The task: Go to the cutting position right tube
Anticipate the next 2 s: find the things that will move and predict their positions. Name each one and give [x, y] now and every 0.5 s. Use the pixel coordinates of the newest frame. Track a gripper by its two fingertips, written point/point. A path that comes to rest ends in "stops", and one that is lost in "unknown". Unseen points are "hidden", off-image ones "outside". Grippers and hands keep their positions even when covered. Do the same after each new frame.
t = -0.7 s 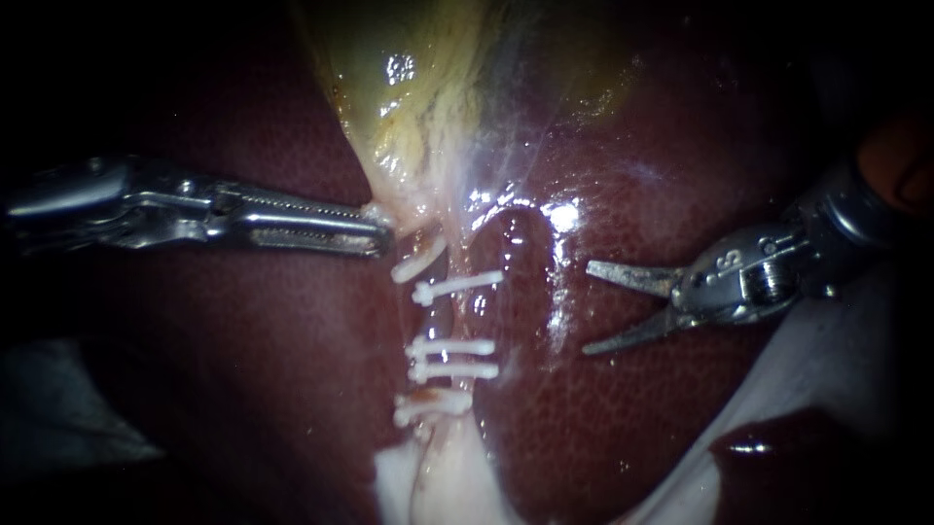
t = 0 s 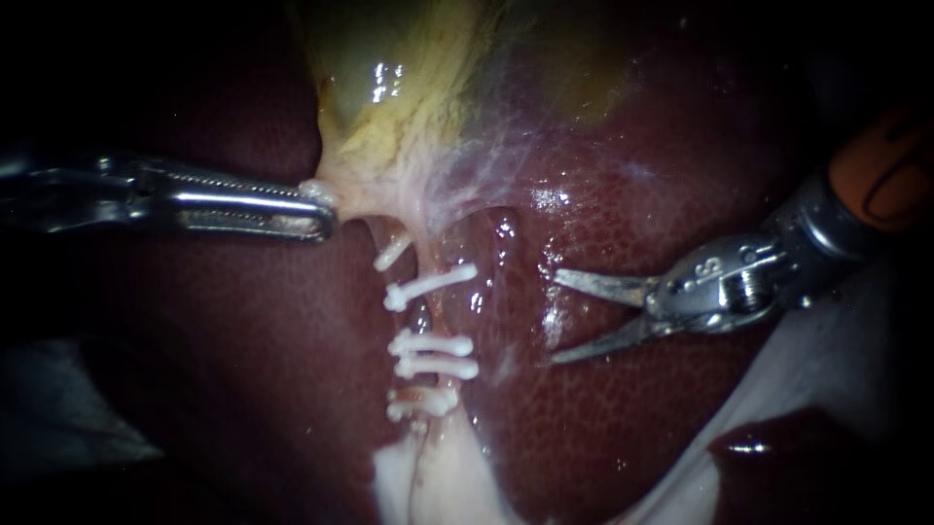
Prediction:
right gripper: [556, 276]/[550, 359] [509, 288]/[500, 359] [462, 300]/[449, 359] [413, 308]/[399, 358] [352, 304]/[351, 357]

